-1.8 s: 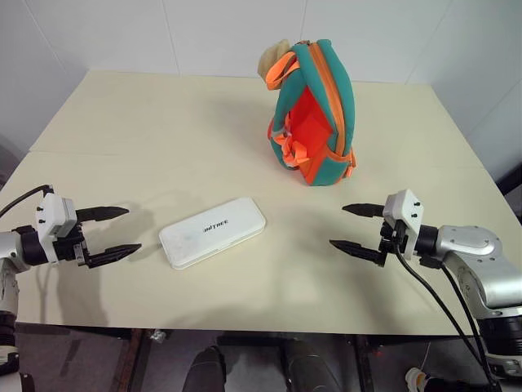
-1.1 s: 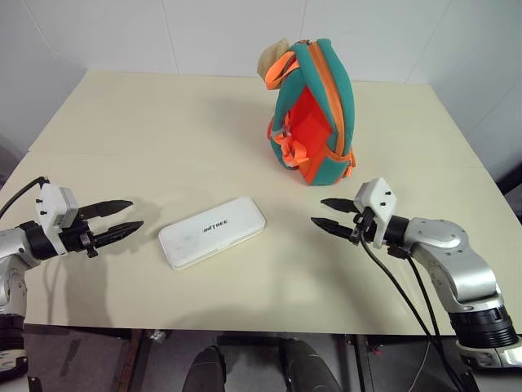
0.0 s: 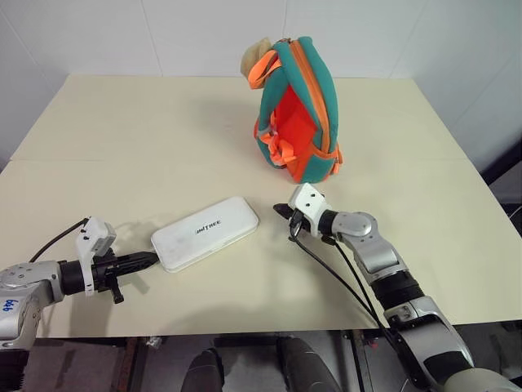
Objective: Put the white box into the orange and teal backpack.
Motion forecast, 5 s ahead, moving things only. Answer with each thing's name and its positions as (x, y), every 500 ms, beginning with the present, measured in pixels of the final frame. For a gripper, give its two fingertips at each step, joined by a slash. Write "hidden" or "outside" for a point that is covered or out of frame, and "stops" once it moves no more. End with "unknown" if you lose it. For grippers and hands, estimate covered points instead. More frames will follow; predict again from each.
white box: (205, 234) (208, 235) (209, 239) (208, 244) (209, 245) (211, 244) (211, 244) (211, 244) (211, 244) (217, 246) (220, 248)
left gripper: (157, 256)/(159, 259) (158, 255)/(160, 258) (156, 250)/(158, 255) (154, 244)/(156, 248) (153, 246)/(155, 251) (139, 231)/(146, 241) (132, 213)/(147, 226) (139, 222)/(151, 227) (154, 236)/(164, 230) (170, 243)/(180, 233) (178, 247)/(189, 238)
right gripper: (274, 205)/(272, 207) (265, 213)/(263, 215) (262, 231)/(261, 233) (262, 246)/(260, 249) (266, 249)/(265, 252) (283, 228)/(279, 240) (294, 208)/(286, 236) (292, 207)/(281, 241) (288, 212)/(277, 246) (284, 214)/(275, 249) (283, 215)/(273, 250)

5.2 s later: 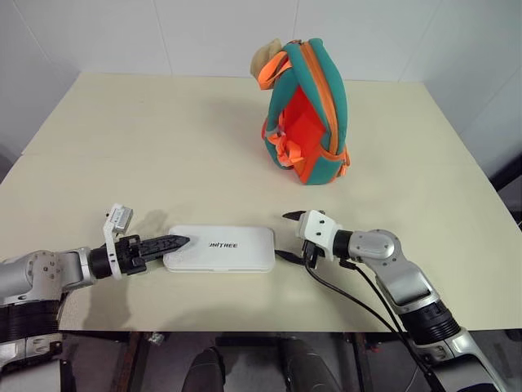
white box: (219, 248) (218, 247) (219, 243) (191, 200) (191, 190) (199, 185) (198, 183) (195, 184) (196, 181) (198, 179) (201, 178)
orange and teal backpack: (306, 113) (306, 113) (306, 113) (306, 113) (306, 113) (306, 113) (310, 119) (321, 142) (334, 161) (339, 169) (341, 171)
beige plush zipper charm: (267, 60) (267, 60) (267, 60) (267, 60) (267, 60) (267, 61) (266, 70) (266, 95) (274, 110) (280, 117) (283, 118)
left gripper: (179, 247)/(191, 239) (188, 247)/(195, 243) (185, 241)/(192, 236) (162, 205)/(166, 197) (163, 197)/(166, 188) (171, 191)/(175, 182) (170, 189)/(174, 180) (168, 188)/(171, 179) (169, 183)/(173, 175) (171, 181)/(175, 173) (175, 180)/(179, 172)
right gripper: (282, 216)/(272, 250) (280, 215)/(272, 249) (281, 215)/(273, 249) (328, 161)/(298, 188) (368, 131)/(329, 143) (348, 127)/(316, 136) (345, 136)/(332, 139) (358, 162)/(344, 165) (373, 183)/(358, 187) (396, 189)/(359, 204) (387, 249)/(359, 277)

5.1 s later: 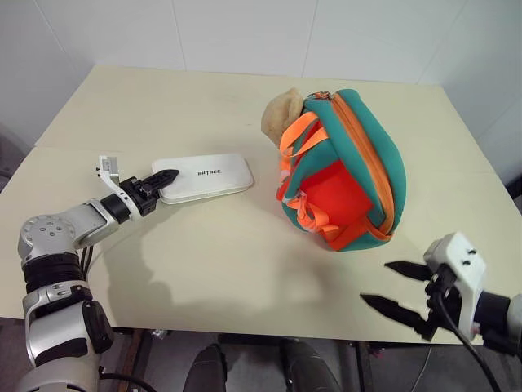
white box: (202, 178) (198, 171) (192, 162) (190, 164) (191, 168) (193, 172) (192, 172) (191, 172) (190, 172) (175, 166) (165, 152)
orange and teal backpack: (342, 171) (340, 168) (337, 164) (330, 158) (329, 157) (347, 161) (342, 159) (343, 158) (338, 158) (321, 170) (291, 205)
beige plush zipper charm: (283, 118) (282, 117) (280, 114) (280, 105) (285, 100) (292, 109) (285, 109) (287, 107) (280, 111) (249, 147) (221, 219)
left gripper: (176, 180)/(180, 171) (169, 175)/(173, 167) (161, 170)/(164, 161) (160, 172)/(162, 163) (160, 177)/(163, 168) (164, 179)/(167, 170) (163, 180)/(166, 171) (162, 180)/(165, 171) (161, 179)/(164, 170) (145, 171)/(149, 163) (137, 158)/(140, 149)
right gripper: (384, 264)/(360, 294) (351, 237)/(325, 263) (323, 188)/(291, 208) (307, 158)/(271, 173) (309, 155)/(272, 169) (328, 163)/(289, 178) (309, 155)/(272, 166) (307, 147)/(274, 154) (288, 150)/(277, 152) (263, 184)/(255, 189) (274, 252)/(269, 260)

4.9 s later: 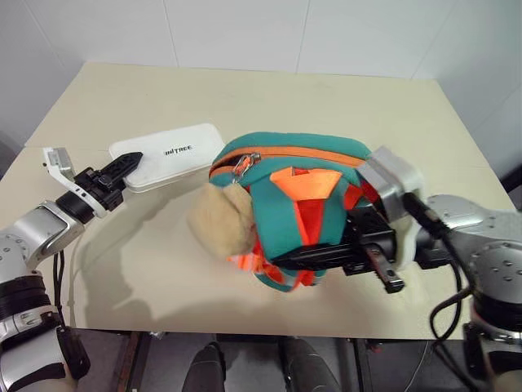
white box: (168, 157) (155, 135) (135, 118) (122, 122) (152, 151) (172, 159) (222, 175) (259, 183) (265, 186) (264, 189) (264, 191)
orange and teal backpack: (291, 205) (291, 203) (289, 202) (286, 200) (285, 198) (285, 193) (285, 193) stops
beige plush zipper charm: (222, 220) (219, 216) (217, 214) (215, 212) (213, 210) (212, 199) stops
left gripper: (140, 162)/(144, 153) (123, 143)/(125, 135) (93, 128)/(93, 125) (66, 129)/(64, 134) (102, 147)/(107, 161) (131, 148)/(135, 165) (182, 159)/(186, 177) (224, 164)/(222, 183) (224, 156)/(221, 180) (205, 140)/(204, 176) (158, 120)/(163, 149)
right gripper: (275, 253)/(270, 261) (268, 248)/(263, 255) (264, 244)/(258, 250) (261, 240)/(255, 246) (260, 240)/(254, 246) (259, 236)/(254, 241) (259, 234)/(253, 240) (258, 232)/(252, 238) stops

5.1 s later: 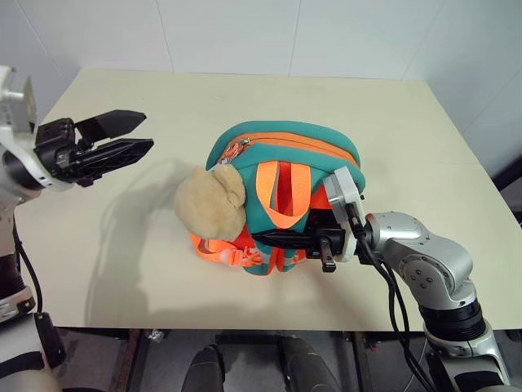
white box: (264, 191) (264, 191) (266, 191) (272, 193) (277, 195) hidden hidden hidden hidden hidden hidden
beige plush zipper charm: (210, 203) (210, 203) (210, 203) (211, 203) (211, 202) (212, 202) (213, 203) (215, 207) (222, 214) (224, 212) (218, 199)
left gripper: (147, 116)/(154, 142) (163, 156)/(165, 159) (200, 165)/(202, 168) (223, 172)/(223, 176) (210, 152)/(210, 155) (172, 112)/(175, 121) (167, 114)/(169, 134) (200, 145)/(198, 175) (215, 192)/(218, 231) (223, 193)/(226, 213) (216, 181)/(219, 194)
right gripper: (256, 229)/(250, 235) (256, 229)/(251, 234) (258, 229)/(252, 234) (258, 228)/(253, 234) (258, 228)/(252, 233) (258, 228)/(252, 233) (259, 229)/(253, 235) (260, 230)/(254, 236) (259, 228)/(254, 233) (260, 226)/(254, 231) (264, 222)/(258, 228)

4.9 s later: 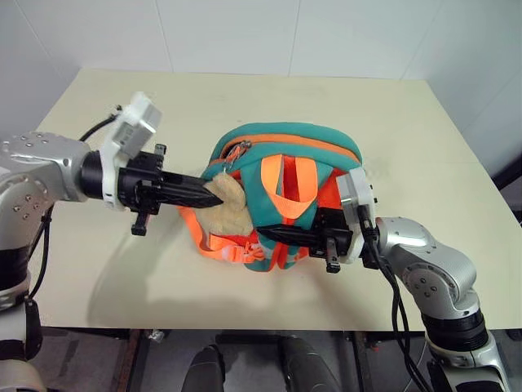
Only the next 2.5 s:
beige plush zipper charm: (222, 206) (204, 170) (166, 153) (162, 195) (178, 220) (189, 212)
left gripper: (222, 189)/(224, 202) (193, 149)/(196, 162) (158, 136)/(161, 147) (157, 179)/(160, 192) (174, 203)/(179, 216) (187, 185)/(190, 210)
right gripper: (262, 223)/(256, 229) (271, 219)/(265, 225) (272, 224)/(266, 229) (272, 225)/(266, 231) (272, 225)/(266, 231) (283, 215)/(270, 249)

